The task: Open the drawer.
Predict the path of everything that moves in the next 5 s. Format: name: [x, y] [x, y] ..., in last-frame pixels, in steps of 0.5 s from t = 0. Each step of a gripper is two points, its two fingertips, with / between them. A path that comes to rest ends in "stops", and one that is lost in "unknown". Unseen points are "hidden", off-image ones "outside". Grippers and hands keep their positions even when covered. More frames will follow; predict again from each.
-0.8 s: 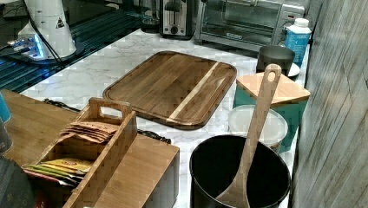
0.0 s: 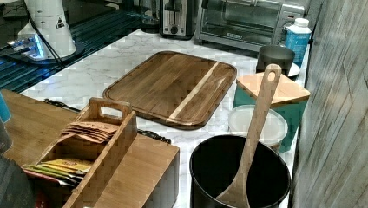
black robot gripper: outside outside outside [90, 84]/[125, 74] [94, 92]/[129, 81] [100, 102]/[134, 89] [106, 113]/[139, 98] [104, 121]/[135, 107] [103, 129]/[131, 116] [99, 135]/[127, 123] [94, 141]/[121, 128]

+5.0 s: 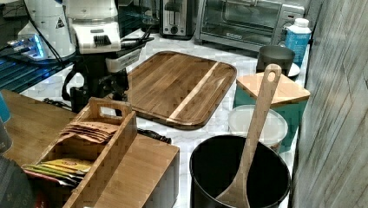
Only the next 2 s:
wooden drawer with black handle: [64, 162] [69, 156] [88, 137] [106, 118] [117, 107]
black robot gripper: [94, 141]/[121, 128] [99, 133]/[127, 121] [116, 116]/[143, 105] [132, 98]/[158, 89] [142, 88]/[168, 79]

